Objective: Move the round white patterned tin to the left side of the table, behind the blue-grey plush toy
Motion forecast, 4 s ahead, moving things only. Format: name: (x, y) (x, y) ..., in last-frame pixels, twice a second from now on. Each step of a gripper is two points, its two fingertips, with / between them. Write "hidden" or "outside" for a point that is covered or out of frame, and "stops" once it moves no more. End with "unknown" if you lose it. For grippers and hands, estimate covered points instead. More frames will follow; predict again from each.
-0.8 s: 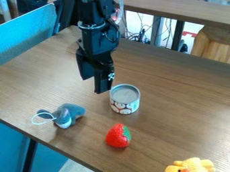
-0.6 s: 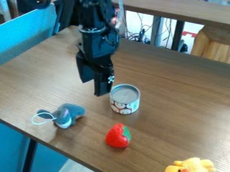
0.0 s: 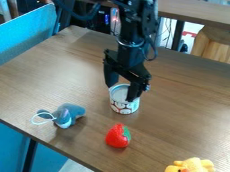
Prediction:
round white patterned tin: (125, 99) (125, 99) (125, 99) (124, 99) (97, 89) (76, 81) (50, 75) (39, 75) (33, 75)
black robot gripper: (111, 85)/(132, 100) (119, 91)/(139, 105) (123, 95)/(142, 108) (123, 96)/(141, 110) (93, 87)/(110, 98) (73, 77)/(89, 89) (46, 71)/(63, 82) (38, 66)/(55, 76) (34, 60)/(52, 70)

